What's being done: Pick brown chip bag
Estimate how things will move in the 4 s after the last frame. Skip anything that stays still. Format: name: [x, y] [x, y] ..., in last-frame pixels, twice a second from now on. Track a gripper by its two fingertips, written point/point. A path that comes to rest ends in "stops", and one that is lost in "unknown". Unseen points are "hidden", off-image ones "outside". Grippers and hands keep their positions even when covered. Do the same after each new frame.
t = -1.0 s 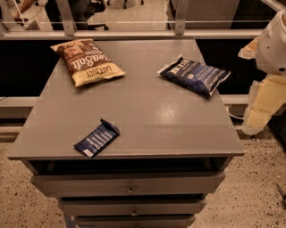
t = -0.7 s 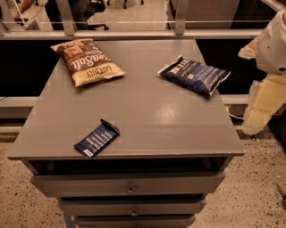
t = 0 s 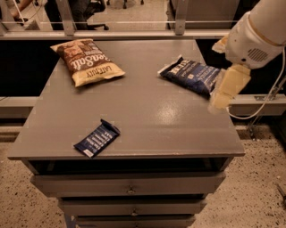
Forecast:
brown chip bag: [87, 62] [87, 62] [87, 62] [87, 62] [87, 62] [87, 62] [87, 62] [85, 61] [82, 60]
robot gripper: [214, 111]/[214, 49] [174, 85]/[182, 30] [160, 77]/[172, 23] [142, 73]/[158, 27] [113, 69]/[133, 33] [102, 73]/[121, 40] [91, 77]/[109, 48] [83, 79]/[98, 56] [83, 79]/[89, 66]

